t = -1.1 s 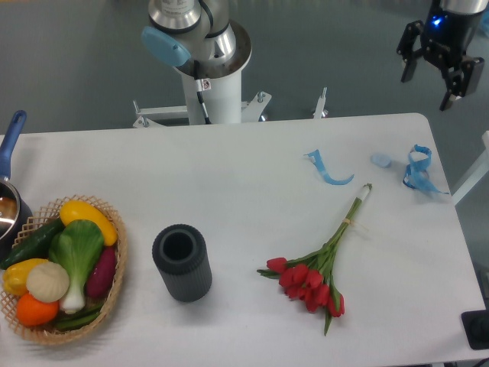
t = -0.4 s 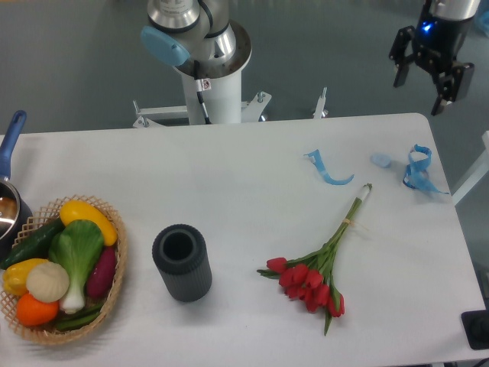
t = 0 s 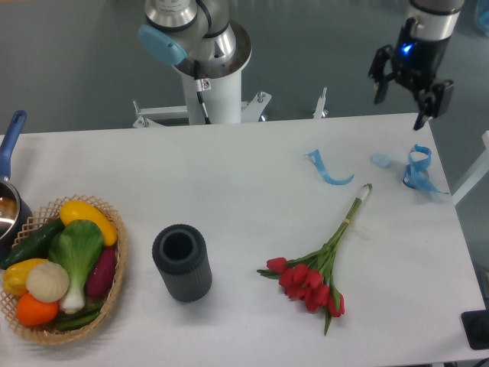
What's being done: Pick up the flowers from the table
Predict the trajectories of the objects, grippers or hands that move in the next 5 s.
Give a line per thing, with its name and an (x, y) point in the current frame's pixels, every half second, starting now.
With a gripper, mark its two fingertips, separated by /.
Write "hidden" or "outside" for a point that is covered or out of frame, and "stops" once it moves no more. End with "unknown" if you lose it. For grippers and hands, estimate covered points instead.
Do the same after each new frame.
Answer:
red tulip bouquet: (317, 268) (317, 268) (317, 268) (317, 268) (317, 268) (317, 268) (313, 265) (316, 265) (314, 252) (306, 228) (298, 204)
gripper: (418, 126)/(380, 103) (379, 168)/(343, 144) (364, 214)/(329, 191) (357, 232)/(324, 208) (352, 248)/(319, 225) (341, 251)/(314, 231) (335, 247)/(323, 238) (341, 244)/(335, 240) (331, 241)/(323, 237) (294, 210)/(284, 205) (306, 194)/(296, 190)

